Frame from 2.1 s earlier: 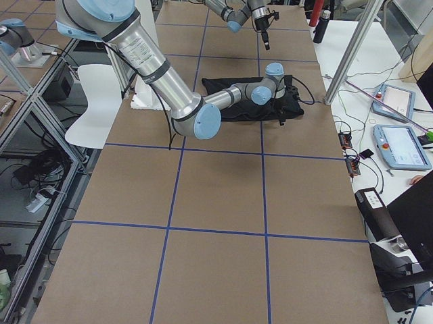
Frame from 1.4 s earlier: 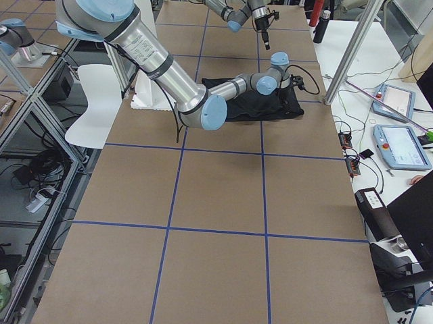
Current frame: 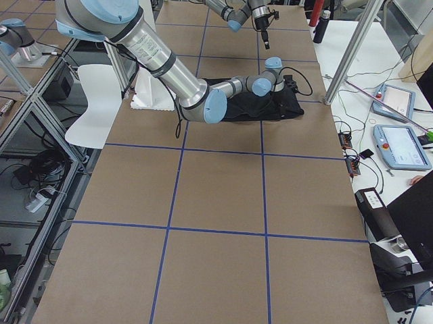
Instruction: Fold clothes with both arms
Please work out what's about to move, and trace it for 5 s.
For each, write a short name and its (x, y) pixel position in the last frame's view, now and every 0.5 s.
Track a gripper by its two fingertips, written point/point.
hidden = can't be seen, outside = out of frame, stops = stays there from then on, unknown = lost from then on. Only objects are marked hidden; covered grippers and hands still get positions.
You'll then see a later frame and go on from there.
robot's right gripper: (277, 109)/(282, 118) (281, 111)/(286, 120) (284, 116)/(289, 125) (287, 113)/(292, 122) (288, 106)/(293, 115) (286, 108)/(291, 117) (287, 110)/(293, 119) (288, 112)/(293, 121) (290, 118)/(295, 127) (294, 118)/(299, 127) (288, 101)/(292, 112)

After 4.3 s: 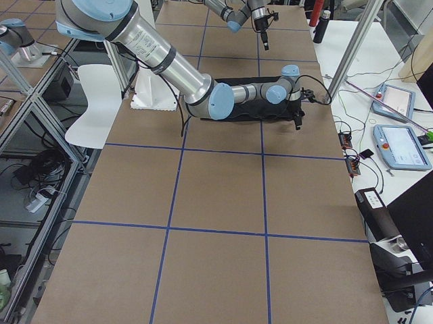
robot's left gripper: (267, 50)/(267, 51) (266, 50)/(265, 50) (251, 48)/(252, 45) (228, 58)/(232, 54) (212, 71)/(216, 69) (205, 75)/(210, 74) (203, 77)/(208, 77) (203, 80)/(207, 80) stops
robot's right gripper: (291, 120)/(297, 129) (294, 108)/(299, 119) (278, 96)/(279, 109) (258, 93)/(255, 108) (243, 89)/(238, 104) (240, 89)/(235, 103) (240, 90)/(234, 105) (239, 90)/(234, 105) (239, 92)/(234, 107) (232, 101)/(227, 115) (223, 107)/(218, 120)

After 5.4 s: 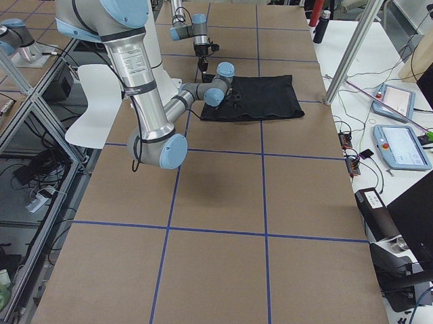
black garment: (251, 99) (251, 99) (251, 99) (251, 99) (251, 99) (251, 99) (251, 99) (251, 99) (250, 99) (245, 98) (238, 98)
robot's left gripper: (204, 79)/(204, 79) (204, 78)/(204, 78) (204, 78)/(204, 78) (204, 78)/(204, 78) (204, 78)/(204, 78) (204, 78)/(204, 78) (204, 78)/(204, 78) (204, 77)/(204, 77) (204, 77)/(204, 77) (202, 75)/(202, 75) (193, 67)/(193, 67)
robot's right gripper: (222, 106)/(217, 118) (217, 108)/(211, 119) (214, 108)/(208, 118) (212, 109)/(205, 119) (209, 110)/(203, 120) (209, 110)/(203, 120) (209, 111)/(204, 118) (208, 113)/(207, 115) (209, 111)/(208, 111) (205, 107)/(204, 107) (190, 100)/(189, 100)

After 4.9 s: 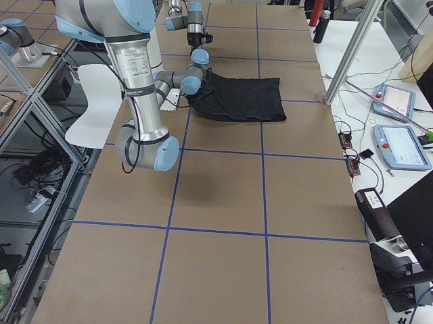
black garment: (237, 98) (239, 98) (242, 99) (245, 99) (248, 100) (250, 100) stops
robot's left gripper: (196, 70)/(196, 70) (189, 62)/(189, 62) (208, 62)/(208, 62) (244, 59)/(244, 59) (250, 58)/(250, 58) (253, 63)/(253, 63) (254, 63)/(254, 63) (253, 61)/(258, 61) (258, 54)/(264, 54) (269, 38)/(273, 39) (279, 18)/(280, 21)
robot's right gripper: (195, 102)/(194, 102) (187, 95)/(187, 95) (206, 89)/(206, 89) (232, 93)/(232, 94) (255, 96)/(254, 96) (262, 98)/(262, 98) (265, 96)/(265, 97) (273, 93)/(264, 99) (279, 89)/(267, 100) (289, 105)/(278, 117) (285, 143)/(281, 158)

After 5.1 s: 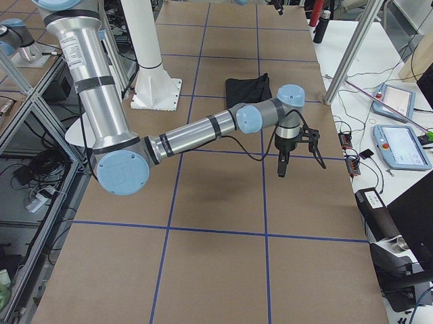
robot's left gripper: (281, 12)/(281, 16) (282, 8)/(281, 14) (281, 4)/(279, 12) outside/(273, 9) outside/(260, 1) outside outside outside outside outside/(241, 0) outside/(243, 0)
robot's right gripper: (284, 154)/(281, 171) (279, 179)/(276, 198) (271, 190)/(266, 210) (255, 196)/(251, 218) (234, 198)/(229, 221) (231, 200)/(224, 223) (232, 200)/(226, 222) (231, 203)/(224, 225) (229, 206)/(222, 228) stops

